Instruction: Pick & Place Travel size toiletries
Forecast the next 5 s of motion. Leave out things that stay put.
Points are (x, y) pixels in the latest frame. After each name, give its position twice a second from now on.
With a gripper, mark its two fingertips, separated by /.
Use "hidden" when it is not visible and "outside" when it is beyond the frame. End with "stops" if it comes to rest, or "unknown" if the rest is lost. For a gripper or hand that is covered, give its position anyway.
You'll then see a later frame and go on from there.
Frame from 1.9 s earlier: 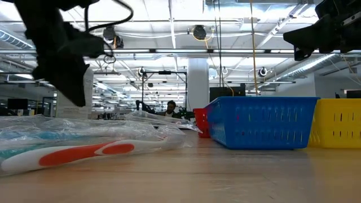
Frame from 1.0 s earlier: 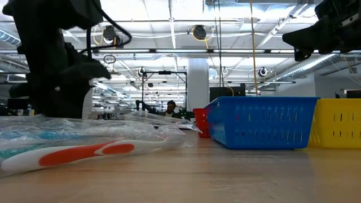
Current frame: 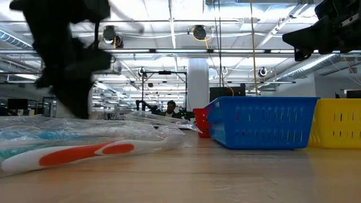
silver nail clipper: hidden (198, 6) (221, 12) (246, 26) (243, 25) (243, 27) (240, 28) (240, 29) (261, 37) (316, 56) (337, 100)
robot's left gripper: (85, 122)/(87, 122) (174, 24)/(174, 24) (225, 16)/(225, 15) (246, 28)/(247, 27) (243, 28)/(243, 27) (242, 28)/(243, 28) (241, 30)/(241, 29) (241, 30)/(241, 30) (240, 33)/(242, 30) (203, 32)/(204, 29) (184, 58)/(186, 57)
robot's right gripper: (283, 48)/(283, 48) (280, 48)/(280, 48) (266, 28)/(260, 37) (242, 27)/(236, 40) (249, 51)/(242, 64) (260, 13)/(246, 30) (246, 28)/(237, 40) (240, 25)/(235, 33) (240, 26)/(238, 28) (293, 41)/(288, 45) (319, 95)/(307, 104)

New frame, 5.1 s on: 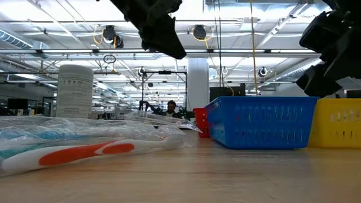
silver nail clipper: hidden hidden hidden hidden hidden hidden hidden hidden (171, 53) (220, 23) (232, 20)
robot's left gripper: (184, 59)/(186, 57) (145, 81)/(147, 79) (95, 109)/(95, 108) (96, 125)/(95, 125) (108, 125)/(105, 125) (103, 138)/(86, 142) (100, 150)/(93, 153) (107, 133)/(106, 133) (183, 39)/(184, 38) (223, 21)/(224, 20) (234, 21)/(235, 19)
robot's right gripper: (321, 92)/(305, 105) (309, 41)/(282, 62) (298, 0)/(271, 18) (298, 4)/(271, 21) (297, 8)/(270, 25) (297, 11)/(271, 27) (297, 13)/(270, 29) (288, 18)/(266, 33) (258, 36)/(249, 47) (242, 20)/(236, 32) (232, 14)/(225, 27)

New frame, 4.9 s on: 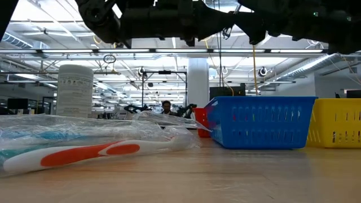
silver nail clipper: (232, 20) (232, 20) (235, 18) (258, 15) (303, 42) (328, 80) hidden hidden hidden hidden hidden
robot's left gripper: (234, 20)/(235, 19) (234, 20)/(235, 18) (235, 17)/(236, 12) (234, 18)/(236, 13) (202, 42)/(203, 40) (201, 45)/(203, 43) (199, 50)/(200, 47) (144, 99)/(144, 97) (41, 110)/(46, 106) (32, 115)/(42, 112) (4, 148)/(16, 147)
robot's right gripper: (233, 12)/(226, 26) (230, 19)/(227, 23) (230, 18)/(228, 21) (241, 20)/(239, 23) (303, 50)/(296, 55) (316, 104)/(305, 111) (301, 81)/(284, 95) (293, 6)/(273, 21) (282, 22)/(266, 33) (281, 34)/(266, 44) (281, 37)/(267, 45)

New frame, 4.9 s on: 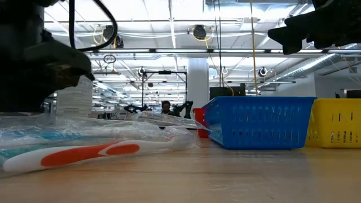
plastic-wrapped nail clipper: hidden hidden hidden (163, 12) (210, 12) (221, 7) (221, 6) (221, 8) (258, 15) (311, 61) (320, 88)
robot's left gripper: outside/(11, 147) (30, 144)/(38, 143) (47, 134)/(47, 134) (171, 12)/(171, 11) (223, 0)/(223, 0) outside outside outside (172, 12)/outside (144, 50)/(157, 46) (146, 58)/(158, 56)
robot's right gripper: (281, 36)/(267, 45) (282, 40)/(267, 48) (281, 39)/(266, 47) (266, 31)/(257, 41) (246, 21)/(239, 35) (220, 22)/(217, 34) (215, 20)/(214, 25) (214, 24)/(214, 25) (243, 31)/(241, 32) (319, 78)/(316, 80) (322, 119)/(319, 121)

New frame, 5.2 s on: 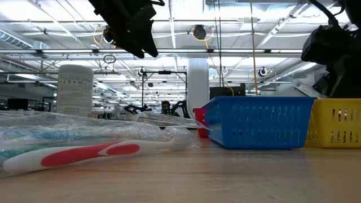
plastic-wrapped nail clipper: hidden hidden hidden hidden hidden hidden hidden hidden hidden (94, 71) (172, 41)
robot's left gripper: (146, 58)/(158, 56) (146, 58)/(158, 56) (149, 64)/(157, 55) (83, 99)/(94, 93) (46, 153)/(59, 161) (18, 120)/(52, 122) outside/(2, 136) outside/(14, 151) outside/(11, 150) (63, 101)/(66, 101) (173, 42)/(174, 41)
robot's right gripper: (323, 123)/(319, 126) (324, 120)/(316, 126) (304, 47)/(286, 61) outside/(262, 5) (269, 12)/(258, 20) (270, 20)/(258, 27) (270, 26)/(259, 32) (271, 26)/(259, 32) (271, 26)/(259, 32) (270, 27)/(259, 32) (251, 27)/(246, 33)

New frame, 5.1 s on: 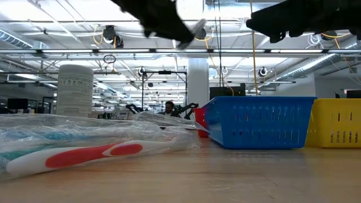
plastic-wrapped nail clipper: (192, 34) (224, 11) (224, 12) (225, 12) (225, 13) (238, 11) (315, 12) (337, 48) hidden hidden hidden
robot's left gripper: (191, 40)/(192, 39) (229, 14)/(229, 12) (228, 14)/(229, 12) (228, 17)/(228, 16) (227, 21)/(228, 14) (196, 12)/outside (164, 26)/(168, 11) (156, 42)/(159, 30) (152, 42)/(155, 28) (152, 42)/(156, 26) (151, 45)/(152, 23)
robot's right gripper: (250, 27)/(245, 33) (243, 13)/(237, 23) (228, 3)/(221, 20) (222, 8)/(218, 16) (218, 18)/(217, 19) (228, 14)/(227, 16) (304, 1)/(299, 5) (319, 52)/(315, 56) (306, 108)/(304, 110) (308, 83)/(295, 97) (304, 35)/(285, 52)

